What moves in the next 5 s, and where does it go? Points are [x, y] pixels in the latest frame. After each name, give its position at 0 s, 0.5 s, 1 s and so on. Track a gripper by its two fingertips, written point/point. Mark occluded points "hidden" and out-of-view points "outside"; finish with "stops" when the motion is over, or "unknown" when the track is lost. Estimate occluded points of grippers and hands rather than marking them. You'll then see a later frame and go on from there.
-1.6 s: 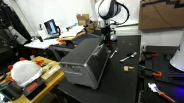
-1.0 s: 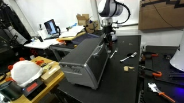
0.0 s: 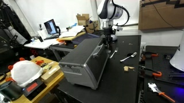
grey toaster oven: [85, 62] [85, 62] [85, 62] [85, 62] [85, 62] [84, 63] [82, 64] [80, 65] stops
gripper: [109, 48]/[107, 49] [110, 45]/[106, 48] [108, 46]/[106, 49] [109, 47]/[107, 48] [109, 47]/[107, 48] [108, 48]/[107, 48] [107, 50]/[105, 49] [106, 50]/[104, 49] [106, 50]/[104, 49] [106, 51]/[104, 49] [107, 53]/[103, 50]

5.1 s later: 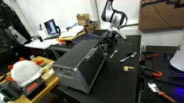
gripper: [108, 53]/[103, 50] [109, 49]/[104, 49] [107, 45]/[103, 45] [107, 45]/[105, 45] [108, 45]/[106, 46] [107, 46]/[105, 47] [107, 46]/[105, 47] [107, 47]/[105, 47] [107, 47]/[106, 48] [106, 49]/[106, 49] [106, 49]/[106, 49]

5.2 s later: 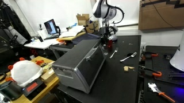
gripper: [106, 49]/[106, 49] [106, 50]/[105, 49] [106, 50]/[105, 49] [105, 50]/[104, 50] [104, 51]/[103, 50] [103, 54]/[100, 51] [105, 52]/[100, 49] [107, 45]/[102, 44] [108, 43]/[104, 44] [109, 46]/[105, 48] [109, 46]/[103, 48]

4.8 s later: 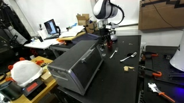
gripper: [109, 46]/[104, 48] [109, 46]/[103, 48] [108, 44]/[103, 48] [109, 40]/[104, 45] [108, 41]/[104, 45] [104, 40]/[103, 42] [100, 42]/[100, 42] [101, 45]/[101, 45] [102, 47]/[102, 47] stops

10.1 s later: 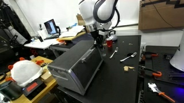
gripper: [101, 48]/[101, 48] [101, 48]/[101, 48] [102, 47]/[102, 47] [102, 47]/[102, 47] [103, 47]/[103, 47] [103, 47]/[103, 47] [103, 47]/[103, 47] [103, 47]/[103, 47] [103, 47]/[103, 47] [104, 46]/[103, 46] [106, 43]/[104, 47]

